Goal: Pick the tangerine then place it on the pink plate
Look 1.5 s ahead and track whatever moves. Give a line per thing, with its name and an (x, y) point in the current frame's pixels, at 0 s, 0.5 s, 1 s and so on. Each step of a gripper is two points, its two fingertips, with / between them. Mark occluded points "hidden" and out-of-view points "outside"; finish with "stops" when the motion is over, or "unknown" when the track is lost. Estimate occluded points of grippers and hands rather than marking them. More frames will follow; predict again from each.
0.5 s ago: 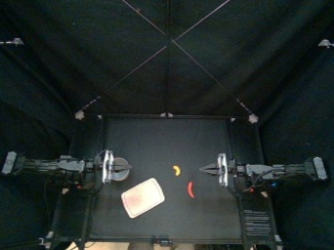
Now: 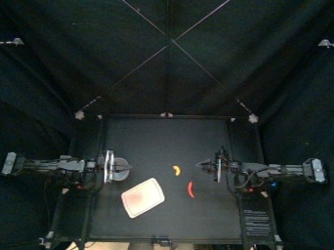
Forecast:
right gripper: (196, 165)/(196, 166) (191, 162)/(194, 169) (180, 166)/(184, 173) (174, 168)/(180, 176)

